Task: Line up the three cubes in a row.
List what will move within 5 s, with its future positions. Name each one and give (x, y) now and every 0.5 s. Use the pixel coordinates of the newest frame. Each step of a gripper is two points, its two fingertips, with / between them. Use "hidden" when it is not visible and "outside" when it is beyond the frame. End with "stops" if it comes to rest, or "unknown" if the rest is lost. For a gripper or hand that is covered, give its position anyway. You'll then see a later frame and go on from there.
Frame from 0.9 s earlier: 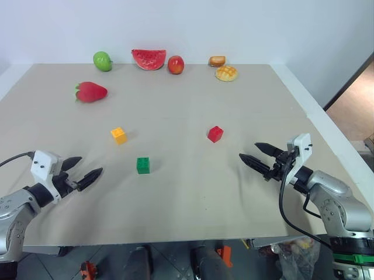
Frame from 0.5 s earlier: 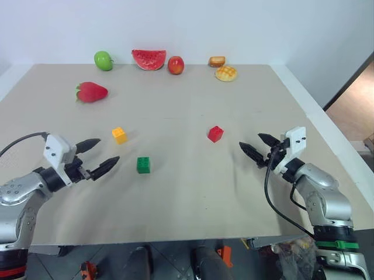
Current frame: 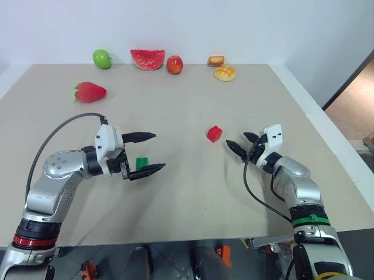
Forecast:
red cube: (215, 134) (215, 134) (215, 134) (213, 141) (212, 169) stops
green cube: (143, 165) (143, 165) (143, 165) (143, 165) (143, 165) (143, 165) (143, 165) (143, 165) (146, 165) (162, 164) (182, 165)
left gripper: (156, 135)/(166, 164) (162, 141)/(168, 171) (161, 144)/(167, 172) (157, 148)/(163, 176) (154, 150)/(160, 178) (148, 151)/(154, 178) (127, 143)/(137, 168) (126, 156)/(132, 179) (144, 154)/(149, 176) (162, 154)/(165, 170) (183, 157)/(185, 169)
right gripper: (243, 133)/(226, 140) (231, 131)/(216, 139) (222, 130)/(209, 138) (218, 137)/(209, 144) (215, 162)/(209, 175) (216, 159)/(213, 174) (226, 151)/(224, 170) (225, 126)/(222, 148) (218, 135)/(215, 157) (220, 136)/(216, 158) (223, 139)/(218, 161)

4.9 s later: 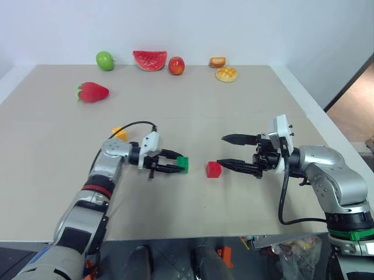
yellow cube: (119, 135) (119, 135) (119, 135) (119, 135) (119, 135) (119, 135) (119, 135) (119, 135) (120, 135) (146, 163) (155, 169)
left gripper: (183, 156)/(185, 169) (183, 157)/(185, 169) (182, 158)/(184, 170) (174, 156)/(176, 173) (167, 155)/(168, 176) (130, 154)/(141, 167) (106, 145)/(123, 153) (109, 135)/(125, 142) (116, 134)/(130, 139) (146, 158)/(152, 171) (157, 161)/(160, 178)
right gripper: (221, 138)/(216, 160) (230, 143)/(225, 165) (240, 148)/(234, 169) (238, 145)/(232, 165) (236, 141)/(230, 162) (219, 132)/(213, 154) (208, 128)/(202, 150) (209, 130)/(203, 152) (212, 130)/(205, 152) (216, 136)/(211, 157) (222, 140)/(217, 162)

